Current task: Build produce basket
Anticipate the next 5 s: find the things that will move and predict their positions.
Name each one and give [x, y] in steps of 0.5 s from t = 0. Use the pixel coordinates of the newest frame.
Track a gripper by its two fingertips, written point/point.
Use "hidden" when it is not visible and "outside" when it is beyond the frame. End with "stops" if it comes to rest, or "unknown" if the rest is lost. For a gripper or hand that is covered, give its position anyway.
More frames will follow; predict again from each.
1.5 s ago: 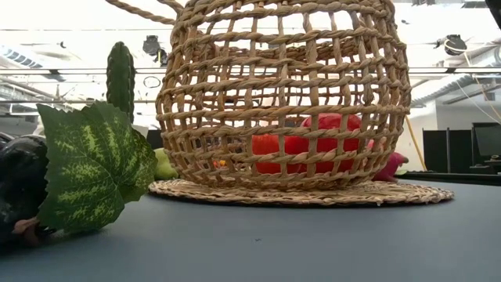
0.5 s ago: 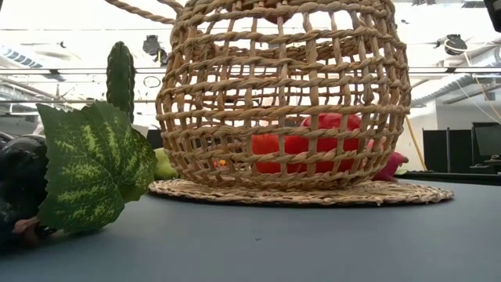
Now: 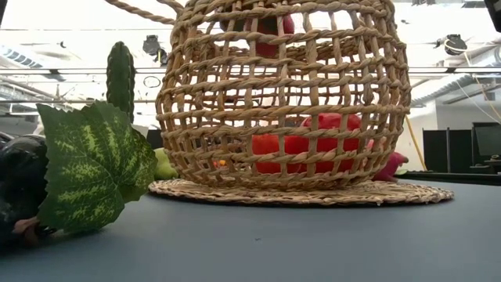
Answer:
small dark red plum: [270, 33] [251, 77] [233, 121] [220, 156] [228, 157] stops
robot's left gripper: [271, 48]/[278, 34] [262, 63]/[268, 53] [258, 65]/[264, 56] outside outside outside outside outside outside stops

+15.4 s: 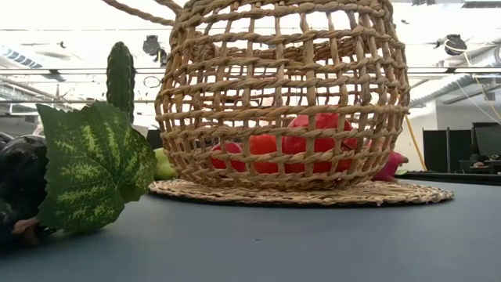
red apple: hidden [262, 17] [250, 70] [238, 122] [224, 144] [210, 145] stops
robot's right gripper: outside [251, 6]/[263, 23] [257, 19]/[265, 36] outside/[257, 16] outside outside outside outside outside outside [332, 33]/[350, 28]

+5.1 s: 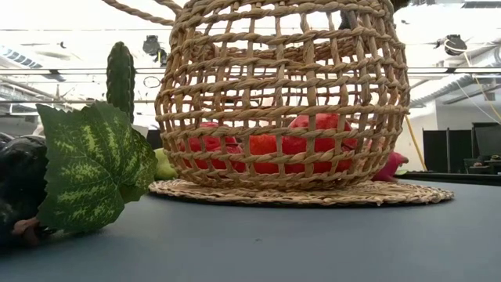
pink dragon fruit: [380, 161] [380, 161] [380, 161] [380, 161] [381, 161] [381, 161] [389, 161] [394, 161] [398, 161] stops
small red fruit: hidden hidden hidden hidden hidden hidden hidden hidden hidden [361, 128] [357, 89]
robot's right gripper: [331, 47]/[347, 45] [328, 86]/[343, 88] [339, 127]/[353, 128] [342, 137]/[357, 136] [345, 152]/[359, 143] [349, 160]/[362, 146] [350, 167]/[364, 153] [353, 167]/[364, 153] [354, 165]/[363, 153] [351, 131]/[363, 123] [346, 73]/[358, 79]

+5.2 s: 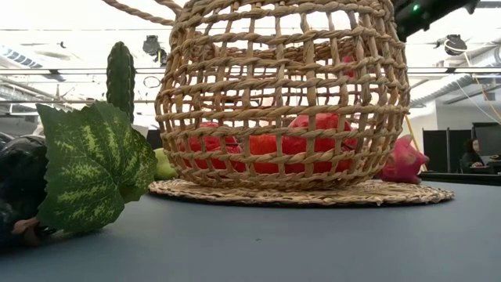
small red fruit: [355, 68] [344, 14] hidden hidden hidden hidden hidden hidden hidden hidden hidden
robot's right gripper: [345, 45]/[352, 59] outside/[341, 5] outside outside outside outside outside outside outside outside outside

